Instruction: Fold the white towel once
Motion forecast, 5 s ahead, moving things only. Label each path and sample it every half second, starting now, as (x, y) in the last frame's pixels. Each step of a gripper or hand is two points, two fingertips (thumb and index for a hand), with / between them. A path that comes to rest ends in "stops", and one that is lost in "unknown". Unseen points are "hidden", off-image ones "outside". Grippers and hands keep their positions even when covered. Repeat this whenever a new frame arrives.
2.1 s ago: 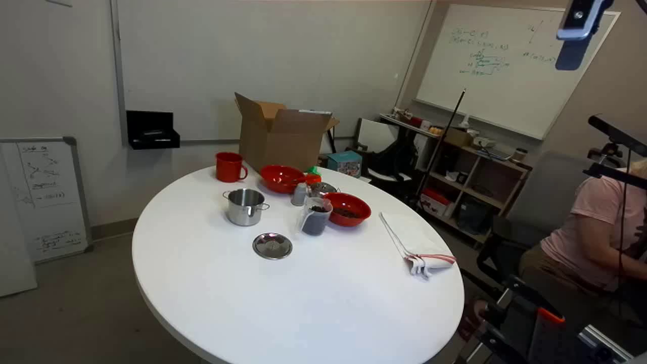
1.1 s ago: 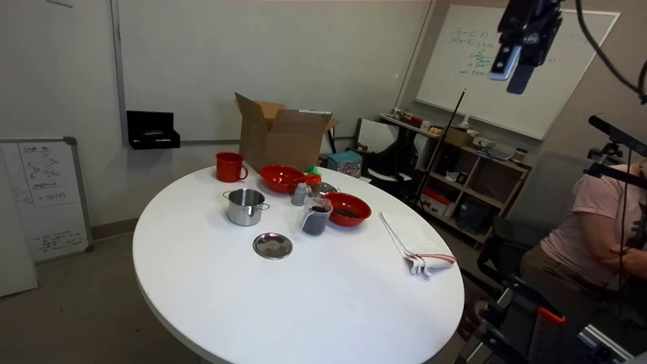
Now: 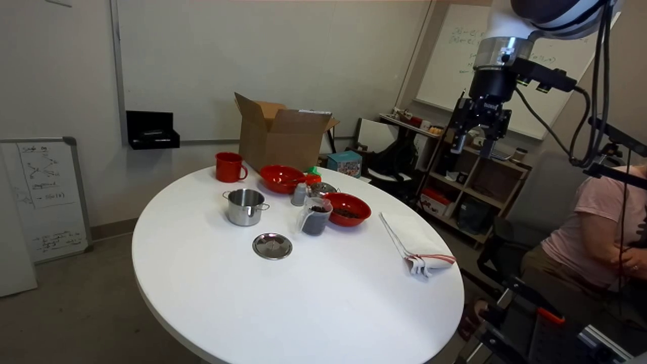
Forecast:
human hand on the left: (629, 253)/(620, 260) (631, 254)/(622, 263) (631, 254)/(622, 263) (631, 254)/(622, 263) (631, 254)/(622, 263) (631, 254)/(622, 263) (631, 254)/(622, 263) outside outside (641, 283)/(646, 294) (612, 280)/(615, 291)
gripper: (483, 157)/(456, 153) (466, 162)/(439, 158) (438, 171)/(413, 170) (436, 194)/(412, 192) (434, 196)/(409, 194) (424, 195)/(399, 191) (422, 204)/(398, 201) (418, 211)/(395, 209) (414, 215)/(391, 212) (408, 220)/(391, 217) (400, 219)/(395, 218)

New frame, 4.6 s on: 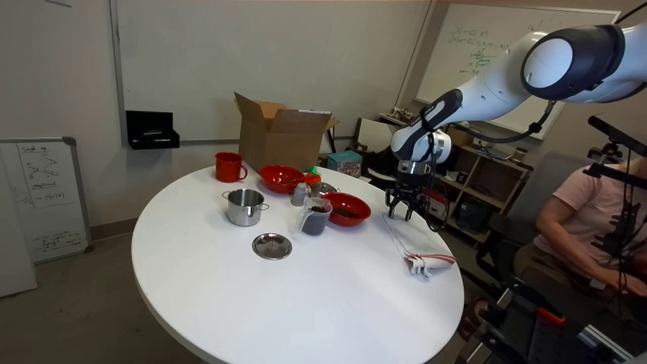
white towel with red stripes: (419, 245) (417, 242) (416, 239) (404, 221) (400, 217) (399, 220) (403, 228) (405, 231) stops
human hand on the left: (641, 283)/(646, 294) (604, 280)/(607, 290) (568, 276)/(567, 287) (567, 281)/(565, 289) (565, 266)/(564, 276) (563, 246)/(561, 257) (568, 230)/(554, 237) (562, 228)/(551, 235) stops
gripper: (406, 220)/(391, 218) (398, 218)/(397, 218) (397, 214)/(397, 214) (398, 187)/(397, 187) (399, 177)/(398, 177) (402, 195)/(402, 195) (421, 218)/(421, 218) (433, 229)/(425, 229) (428, 209)/(418, 208) (420, 204)/(420, 203) (419, 215)/(419, 215)

